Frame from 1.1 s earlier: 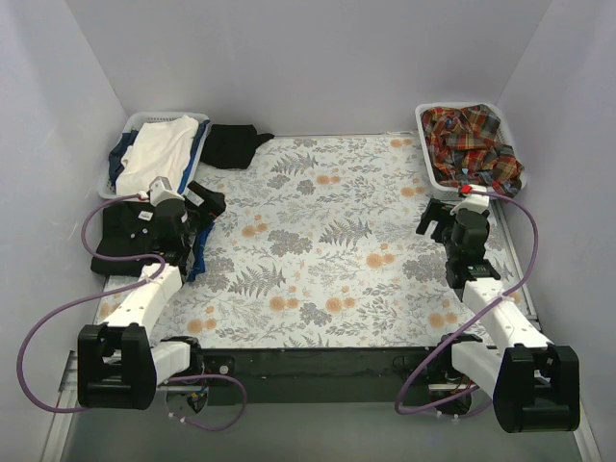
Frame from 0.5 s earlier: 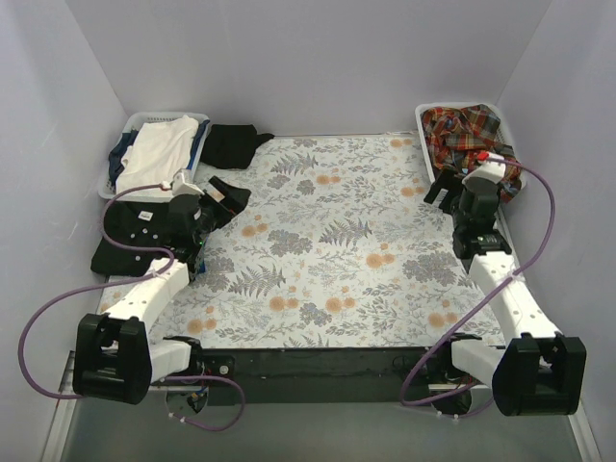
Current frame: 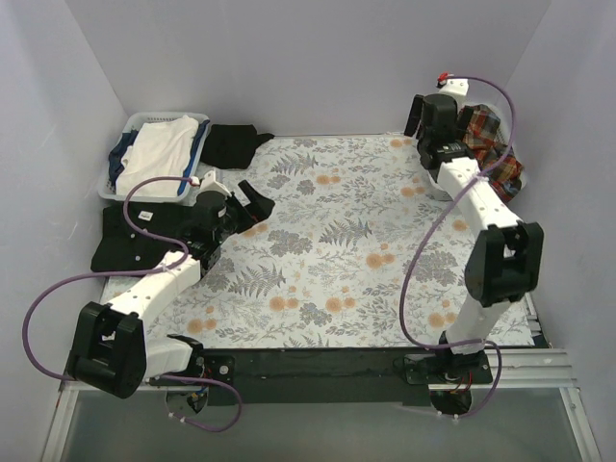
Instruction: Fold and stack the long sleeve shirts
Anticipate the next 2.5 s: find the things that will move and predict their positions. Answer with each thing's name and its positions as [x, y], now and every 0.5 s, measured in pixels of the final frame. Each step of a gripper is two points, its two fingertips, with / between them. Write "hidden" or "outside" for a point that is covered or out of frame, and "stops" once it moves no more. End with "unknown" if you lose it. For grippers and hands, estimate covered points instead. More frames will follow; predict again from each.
red plaid shirt: [470, 148] [470, 148] [470, 148] [465, 150] [437, 127] [372, 145]
robot's left gripper: [248, 214]/[274, 201] [257, 223]/[283, 211] [259, 227]/[285, 215] [256, 227]/[281, 215] [253, 221]/[278, 210] [242, 218]/[268, 205]
robot's right gripper: [422, 123]/[453, 130] [441, 134]/[468, 140] [459, 130]/[476, 134] [453, 133]/[453, 133] [432, 63]/[432, 63] [406, 53]/[406, 53]

